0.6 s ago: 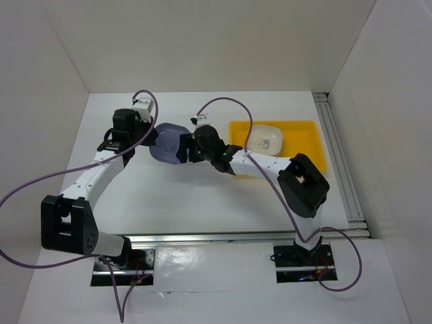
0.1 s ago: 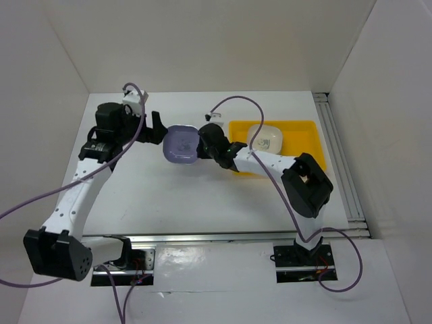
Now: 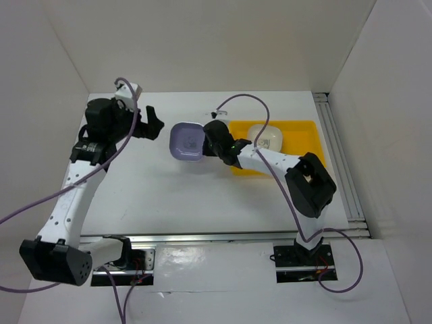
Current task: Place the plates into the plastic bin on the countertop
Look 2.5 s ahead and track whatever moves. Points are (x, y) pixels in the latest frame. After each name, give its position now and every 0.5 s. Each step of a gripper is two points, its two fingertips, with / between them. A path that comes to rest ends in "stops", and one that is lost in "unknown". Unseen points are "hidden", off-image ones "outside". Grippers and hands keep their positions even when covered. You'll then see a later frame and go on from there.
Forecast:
purple square plate: (188, 141) (226, 134) (265, 128) (267, 134) (266, 137) (264, 139)
robot's left gripper: (141, 116)/(163, 123) (127, 121)/(150, 130) (131, 127)/(153, 136) (130, 128)/(152, 138) (105, 141)/(131, 146) (97, 159)/(125, 163)
robot's right gripper: (205, 146)/(206, 146) (269, 124)/(269, 124) (287, 134)/(288, 134) (261, 123)/(284, 125) (265, 131)/(291, 132) (268, 157)/(292, 157)

